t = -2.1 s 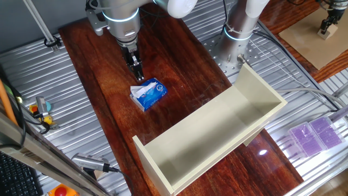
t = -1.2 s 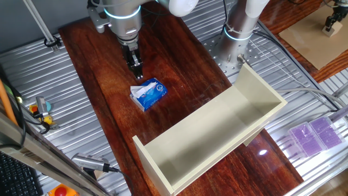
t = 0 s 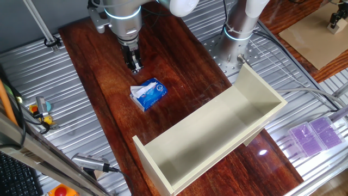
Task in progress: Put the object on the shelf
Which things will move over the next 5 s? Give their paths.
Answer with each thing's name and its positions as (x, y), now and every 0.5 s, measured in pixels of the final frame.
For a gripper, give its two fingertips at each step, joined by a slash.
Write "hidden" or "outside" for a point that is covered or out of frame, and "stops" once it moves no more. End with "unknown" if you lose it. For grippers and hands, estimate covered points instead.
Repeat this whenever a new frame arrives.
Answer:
small wooden block: (337, 26) (332, 31) stops
gripper: (135, 73)/(134, 72) (135, 73)/(134, 72) (135, 73)/(134, 72) (135, 73)/(134, 72) (135, 82)/(135, 82) (135, 76)/(135, 76) (136, 78)/(136, 78) (137, 82)/(137, 82) (143, 86)/(141, 84) (147, 91)/(141, 86) (149, 94)/(144, 88)

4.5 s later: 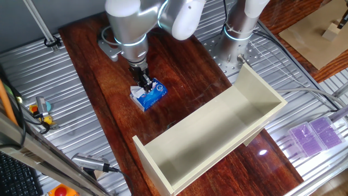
blue tissue pack: (148, 94) (148, 94) (148, 94) (148, 94) (148, 93) (148, 92) (149, 82) (149, 72) (147, 65) (146, 60) (144, 55)
gripper: (147, 91)/(141, 86) (149, 94)/(144, 88) (150, 94)/(145, 89) (147, 92)/(147, 92) (147, 88)/(147, 88) (147, 85)/(147, 85) (147, 75)/(147, 75) (148, 61)/(148, 61) (146, 55)/(146, 55) (141, 47)/(141, 47) (143, 43)/(143, 43)

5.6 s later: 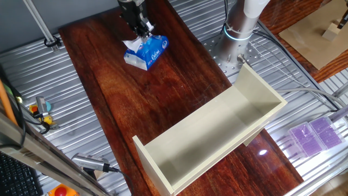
blue tissue pack: (146, 52) (147, 50) (147, 49) (147, 50) (146, 50) (153, 58) (164, 68) (164, 69) (178, 78) (187, 85) (187, 94)
gripper: (144, 39)/(144, 39) (146, 36)/(146, 36) (145, 38)/(145, 38) (145, 38)/(145, 38) (145, 38)/(145, 38) (153, 46)/(153, 46) (163, 56)/(163, 56) (163, 56)/(163, 56) (183, 69)/(183, 69) (184, 71)/(184, 71) (186, 83)/(186, 83)

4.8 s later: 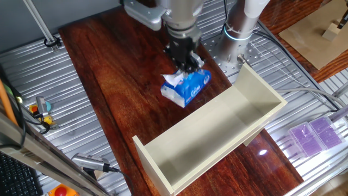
blue tissue pack: (186, 87) (187, 102) (189, 105) (192, 109) (195, 118) (197, 121) stops
gripper: (185, 74)/(185, 74) (190, 92)/(190, 92) (190, 93)/(190, 93) (193, 100)/(193, 100) (197, 109)/(197, 109) (200, 114)/(200, 114) (201, 117)/(201, 117) (201, 117)/(201, 117) (205, 115)/(195, 106) (201, 102)/(186, 91) (190, 94)/(178, 87)

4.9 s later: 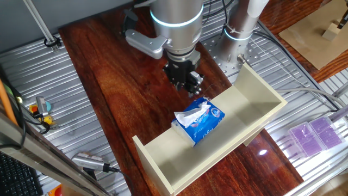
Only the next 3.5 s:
gripper: (190, 94)/(178, 87) (184, 91)/(183, 90) (167, 87)/(167, 87) (165, 86)/(165, 86) (152, 79)/(152, 79) (147, 76)/(147, 76) (139, 72)/(139, 72) (133, 69)/(133, 69)

